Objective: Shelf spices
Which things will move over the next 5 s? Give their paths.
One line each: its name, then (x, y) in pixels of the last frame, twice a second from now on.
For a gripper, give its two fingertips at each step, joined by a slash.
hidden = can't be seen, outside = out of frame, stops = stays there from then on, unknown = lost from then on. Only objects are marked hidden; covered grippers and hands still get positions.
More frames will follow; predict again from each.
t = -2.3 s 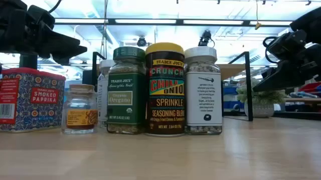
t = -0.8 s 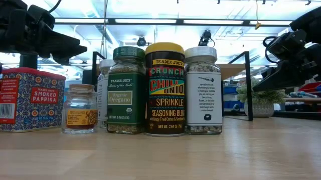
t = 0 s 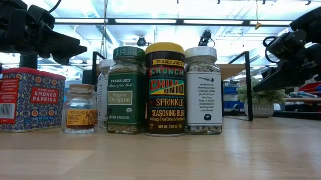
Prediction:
robot's left gripper: (87, 50)/(80, 43) (87, 50)/(80, 43) (87, 50)/(80, 43) (87, 50)/(80, 43) (87, 50)/(80, 43) (87, 49)/(80, 42) (88, 36)/(84, 26) (87, 28)/(81, 14) outside (76, 3)/outside outside

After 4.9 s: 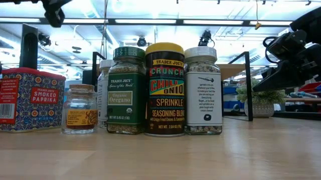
robot's left gripper: outside outside (88, 13)/outside (97, 8)/outside (79, 9)/outside (51, 14)/outside (37, 16)/outside (55, 17)/(62, 0) (53, 23)/outside (54, 21)/outside (20, 73)/(41, 64)

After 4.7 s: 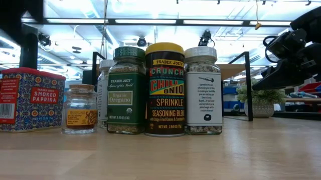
smoked paprika tin: (31, 100) (31, 100) (31, 100) (31, 100) (31, 100) (31, 100) (31, 100) (31, 100) (31, 96) (33, 80) (44, 46)
robot's left gripper: (24, 51)/(41, 32) (33, 73)/(53, 60) (36, 76)/(56, 61) (32, 93)/(51, 88) (28, 93)/(44, 88) (27, 93)/(43, 89) (29, 93)/(44, 89) (30, 93)/(45, 89) (31, 93)/(44, 90) (43, 76)/(51, 67) (50, 46)/(52, 38)

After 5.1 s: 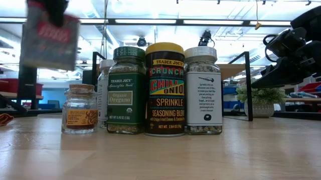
smoked paprika tin: (50, 37) (113, 10) (129, 19) (128, 34) (132, 43) hidden hidden hidden hidden hidden hidden
robot's left gripper: (60, 38)/(63, 26) (116, 11)/outside (133, 21)/(131, 9) (132, 36)/(129, 30) (136, 42)/(135, 36) (138, 57)/(138, 53) (139, 60)/(138, 57) (138, 61)/(137, 58) (139, 60)/(138, 56) stops

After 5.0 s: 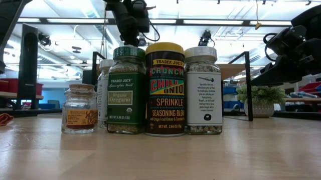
robot's left gripper: (139, 60)/(138, 56) (142, 48)/(142, 43) (143, 42)/(143, 32) (139, 25)/(140, 15) (119, 24)/(120, 13) (112, 21)/(111, 6) (110, 44)/(109, 33) (108, 49)/(107, 40) (109, 48)/(107, 39) (110, 45)/(109, 35) (110, 44)/(109, 34)
robot's right gripper: (253, 83)/(251, 85) (253, 83)/(250, 84) (253, 83)/(250, 84) (252, 82)/(250, 84) (252, 82)/(250, 83) (252, 82)/(250, 83) (252, 82)/(250, 83) (251, 82)/(249, 83) (251, 82)/(249, 83) (252, 81)/(250, 83) (262, 70)/(262, 70)

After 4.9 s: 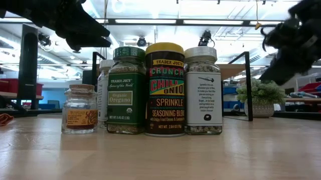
white-lidded bagel seasoning jar: (203, 91) (203, 91) (203, 91) (203, 91) (203, 91) (203, 91) (203, 91) (204, 91) (205, 90) (209, 80) (210, 51)
robot's right gripper: (260, 77)/(260, 77) (267, 48)/(267, 48) (238, 12)/(238, 12) (201, 10)/(201, 10) (189, 23)/(188, 27) (196, 27)/(190, 45) (198, 54)/(189, 69) (206, 62)/(197, 76) (205, 64)/(199, 74) (213, 58)/(205, 69) (214, 21)/(207, 36)

